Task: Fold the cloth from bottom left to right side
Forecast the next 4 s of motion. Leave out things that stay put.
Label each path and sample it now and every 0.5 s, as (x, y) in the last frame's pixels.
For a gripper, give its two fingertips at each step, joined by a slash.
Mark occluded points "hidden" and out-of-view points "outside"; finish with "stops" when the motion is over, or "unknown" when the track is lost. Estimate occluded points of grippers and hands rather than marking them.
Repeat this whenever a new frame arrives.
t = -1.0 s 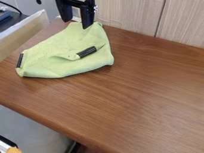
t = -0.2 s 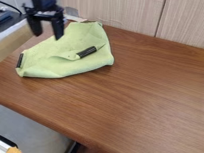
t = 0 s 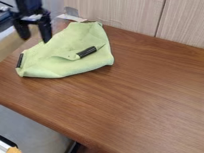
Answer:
green cloth: (69, 53) (69, 53) (69, 53) (69, 53) (73, 52) (82, 49) (95, 48) (96, 48) (97, 49)
black robot gripper: (26, 39)/(46, 43) (13, 58)/(33, 59) (8, 65)/(23, 66) (17, 66)/(21, 65) (29, 58)/(31, 57) (54, 37)/(57, 36) (100, 35)/(102, 35) (99, 39)/(109, 40) (99, 43)/(115, 46)

